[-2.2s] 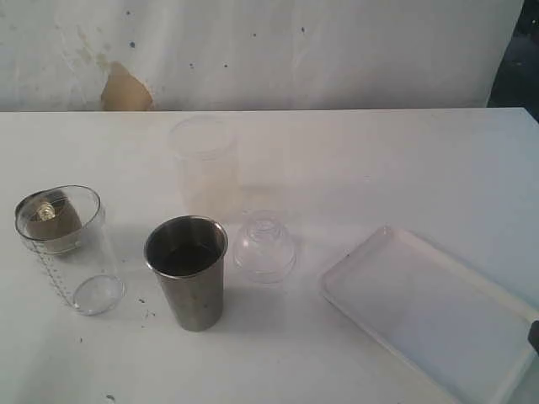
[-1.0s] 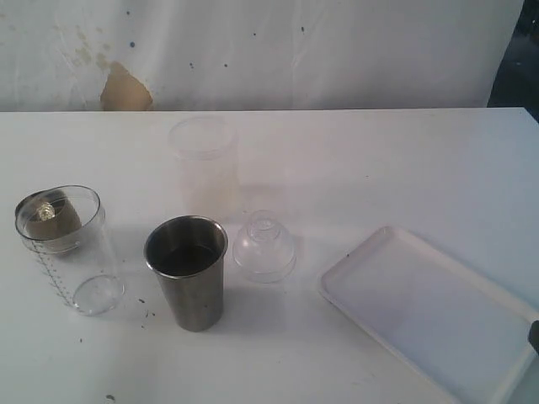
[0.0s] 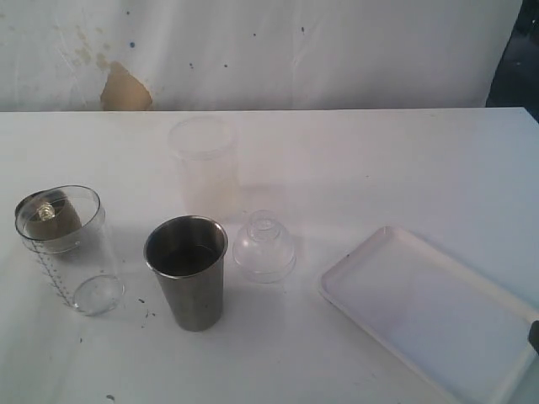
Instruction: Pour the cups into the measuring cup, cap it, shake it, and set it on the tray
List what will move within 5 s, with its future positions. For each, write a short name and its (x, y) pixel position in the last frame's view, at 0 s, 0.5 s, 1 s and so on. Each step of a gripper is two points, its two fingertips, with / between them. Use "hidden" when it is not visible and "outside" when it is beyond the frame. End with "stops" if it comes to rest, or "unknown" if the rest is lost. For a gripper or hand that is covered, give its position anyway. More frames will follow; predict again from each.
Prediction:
brown wooden cup: (50, 221) (50, 221) (50, 221) (50, 221) (49, 221) (47, 219) (40, 205) (25, 176) (7, 147) (17, 150) (24, 165)
brown and gold solid pieces: (45, 211) (45, 211) (45, 211) (45, 211) (44, 210) (42, 209) (33, 196) (18, 170) (4, 147) (17, 150) (28, 167)
robot's left gripper: outside outside/(9, 201) outside/(49, 224) (5, 208)/(59, 234) (19, 211)/(70, 229) (35, 207)/(80, 229) (41, 201)/(77, 221) (4, 130)/(45, 168) outside/(32, 176) (16, 110)/(37, 177) (36, 126)/(33, 194)

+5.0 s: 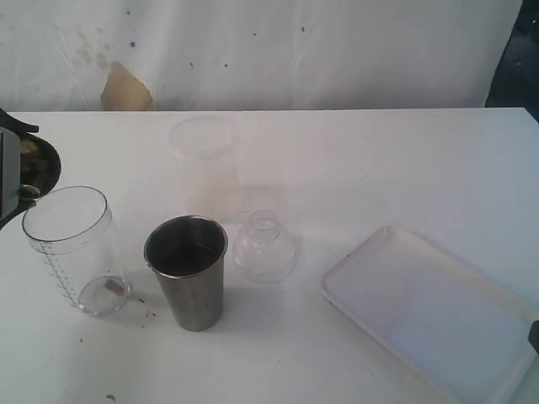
brown wooden cup: (24, 165) (22, 162) (29, 146) (35, 141) (38, 140) (40, 138) (39, 133) (36, 133) (34, 141) (36, 143) (29, 136)
brown and gold solid pieces: (28, 167) (30, 169) (42, 167) (101, 290) stops
robot's left gripper: (36, 126)/(33, 194) (36, 126)/(26, 192) (47, 106)/(34, 172) (52, 100)/(33, 163) (59, 103)/(35, 163) (67, 102)/(39, 160) (61, 96)/(33, 154) (61, 96)/(32, 154) (70, 123)/(20, 160) (81, 131)/(25, 158) (89, 137)/(31, 157)

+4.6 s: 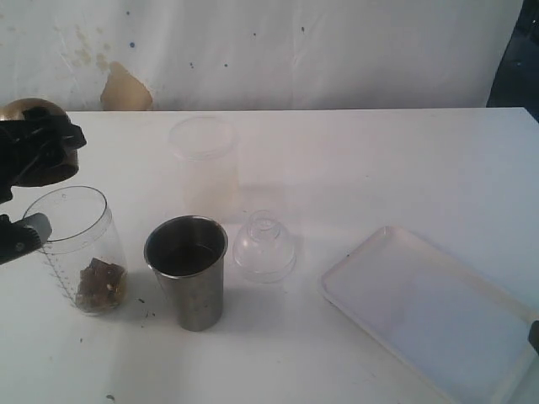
brown wooden cup: (36, 143) (27, 134) (22, 124) (21, 118) hidden hidden (1, 158) (16, 180) (28, 202) (29, 207) (29, 207)
robot's left gripper: (83, 133)/(26, 157) (83, 134)/(25, 156) (35, 79)/(19, 144) (17, 82)/(47, 149) outside/(4, 67) outside/(23, 77) outside/(17, 136) (1, 164)/(53, 170) (6, 187)/(65, 191) outside/(56, 162) outside

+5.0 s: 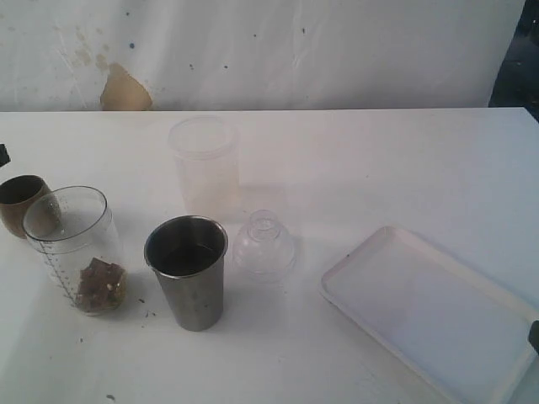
robot's right gripper: (532, 326)/(532, 326) (532, 326)/(532, 326) (532, 326)/(532, 326) (532, 326)/(532, 326) (532, 326)/(532, 326) (532, 326)/(532, 326) (532, 326)/(532, 326) (532, 326)/(532, 326) (533, 323)/(533, 323) outside (326, 215)/(341, 204)

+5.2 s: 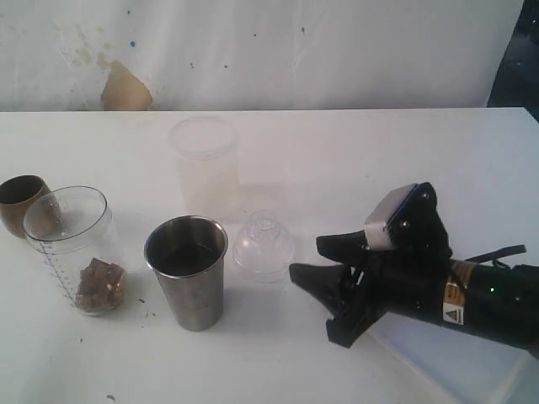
stainless steel cup: (188, 270) (188, 270) (184, 269) (184, 269) (184, 269) (184, 270) (183, 243) (150, 151) (141, 158) (131, 159) (126, 156)
robot's right gripper: (289, 272)/(315, 244) (236, 329)/(268, 267) (188, 319)/(219, 251) (182, 311)/(215, 254) (172, 303)/(205, 248) (162, 308)/(188, 262) (164, 277)/(192, 229) (141, 191)/(175, 141) (126, 192)/(148, 132) (138, 199)/(151, 137) (127, 200)/(133, 139)

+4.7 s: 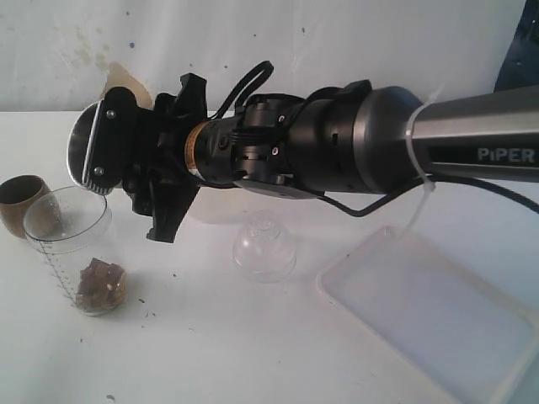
stainless steel cup: (128, 151) (124, 158) (122, 161) (121, 158) (117, 150) (106, 130) (110, 145) (113, 143) (137, 94) (162, 69) (188, 101)
brown and gold solid pieces: (101, 286) (101, 286) (101, 286) (101, 286) (98, 284) (97, 282) (95, 278) (94, 275) stops
robot's right gripper: (133, 191)/(146, 129) (126, 197)/(131, 135) (127, 187)/(127, 125) (134, 186)/(127, 125) (132, 178)/(122, 117) (121, 153)/(107, 90) (126, 167)/(108, 108) (127, 169)/(116, 108) (113, 153)/(134, 95) (171, 82)/(227, 77) (167, 121)/(220, 94)

